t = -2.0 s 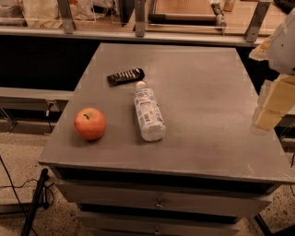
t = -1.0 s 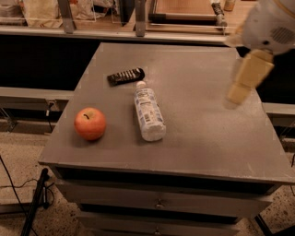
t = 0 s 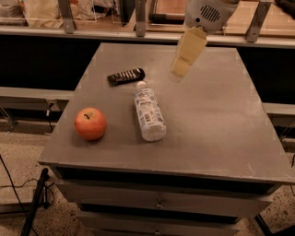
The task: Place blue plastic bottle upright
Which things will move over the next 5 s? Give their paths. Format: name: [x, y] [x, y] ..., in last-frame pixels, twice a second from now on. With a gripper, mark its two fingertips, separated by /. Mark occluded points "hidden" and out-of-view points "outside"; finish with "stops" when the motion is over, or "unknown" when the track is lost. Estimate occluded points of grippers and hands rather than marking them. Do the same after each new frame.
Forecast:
clear plastic bottle with blue label: [149, 112] [149, 112] [149, 112] [149, 112] [149, 112] [149, 112] [149, 112] [149, 112] [149, 112] [151, 112] [157, 112]
robot gripper with yellow fingers: [175, 79]/[186, 27] [156, 81]/[183, 34] [146, 83]/[191, 45] [141, 86]/[199, 54] [139, 88]/[201, 63] [136, 88]/[198, 70] [129, 87]/[190, 74] [126, 91]/[188, 79] [125, 99]/[187, 86] [130, 107]/[182, 95] [142, 108]/[171, 101]

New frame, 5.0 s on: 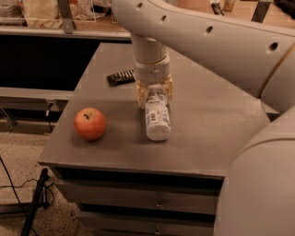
clear plastic bottle with blue label: [157, 112] [158, 110] [158, 108] [159, 99] [170, 101] [186, 108] [202, 118] [207, 107] [211, 96] [215, 87] [218, 82]
robot gripper with yellow fingers: [142, 108]/[171, 101] [143, 107]/[170, 100] [142, 106]/[169, 98] [142, 97]/[170, 89] [150, 96]/[178, 87] [163, 101]/[189, 92] [178, 111]/[200, 100] [180, 101]/[202, 90] [184, 90]/[204, 80] [188, 80]/[207, 70] [194, 72]/[209, 63]

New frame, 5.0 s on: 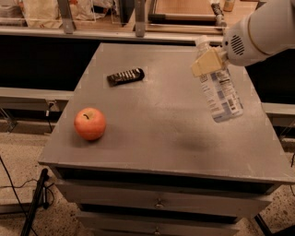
clear plastic bottle with blue label: [218, 82] [211, 80] [211, 83] [212, 84] [218, 80] [221, 77] [222, 74] [227, 70] [220, 68] [217, 65] [216, 62]
robot gripper with yellow fingers: [194, 72]/[209, 63] [186, 71]/[203, 62] [186, 74]/[203, 64] [189, 74]/[204, 65] [197, 70]/[210, 61] [203, 65]/[214, 57] [205, 62]/[215, 54] [214, 57]/[224, 50] [209, 56]/[218, 47] [206, 55]/[217, 44] [206, 57]/[217, 42]

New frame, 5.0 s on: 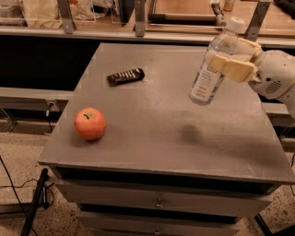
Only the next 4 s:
clear plastic bottle with blue label: [216, 62] [215, 64] [210, 71] [206, 79] [204, 82] [204, 84] [204, 85] [207, 90] [208, 89]
robot gripper with yellow fingers: [206, 57]/[217, 42] [204, 64]/[214, 43] [198, 72]/[209, 50] [196, 77]/[205, 56] [195, 79]/[204, 60] [195, 80]/[204, 62] [195, 83]/[203, 63] [200, 103]/[211, 57] [212, 113]/[227, 48]

